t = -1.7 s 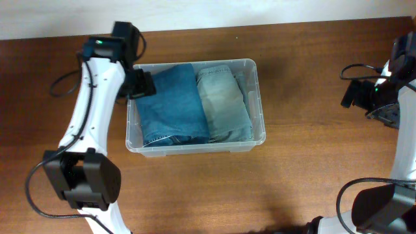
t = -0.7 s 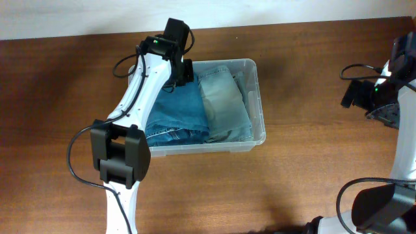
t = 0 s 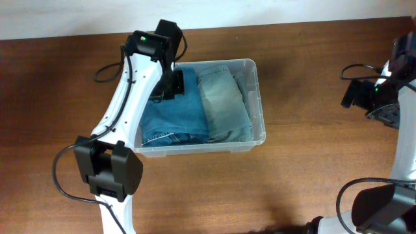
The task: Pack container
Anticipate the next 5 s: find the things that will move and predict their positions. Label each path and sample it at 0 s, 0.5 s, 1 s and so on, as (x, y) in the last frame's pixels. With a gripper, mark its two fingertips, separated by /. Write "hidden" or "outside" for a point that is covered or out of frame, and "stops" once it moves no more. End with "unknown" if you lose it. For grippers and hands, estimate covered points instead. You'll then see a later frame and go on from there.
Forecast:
robot's left gripper: (169, 99)/(169, 99) (168, 118)/(168, 118) (145, 94)/(156, 93) (91, 100)/(127, 91) stops
robot's right gripper: (345, 106)/(381, 122) (345, 106)/(381, 122) (345, 106)/(381, 122) (345, 106)/(381, 122) (345, 106)/(381, 122) (345, 106)/(381, 122) (352, 104)/(393, 121) (354, 128)/(407, 137) (350, 163)/(399, 169) (313, 130)/(352, 130) (298, 133)/(332, 134)

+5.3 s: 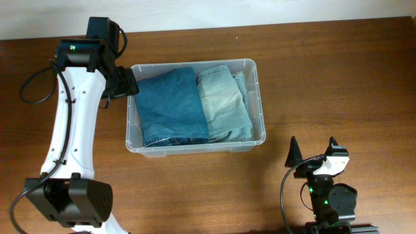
robot's left gripper: (91, 100)/(127, 91) (91, 100)/(127, 91) (91, 100)/(127, 91) (91, 101)/(131, 92) (81, 115)/(128, 105) (89, 148)/(131, 138) (105, 145)/(139, 136) (114, 142)/(149, 142) (111, 147)/(146, 147) (106, 153)/(141, 151) (106, 154)/(141, 151)

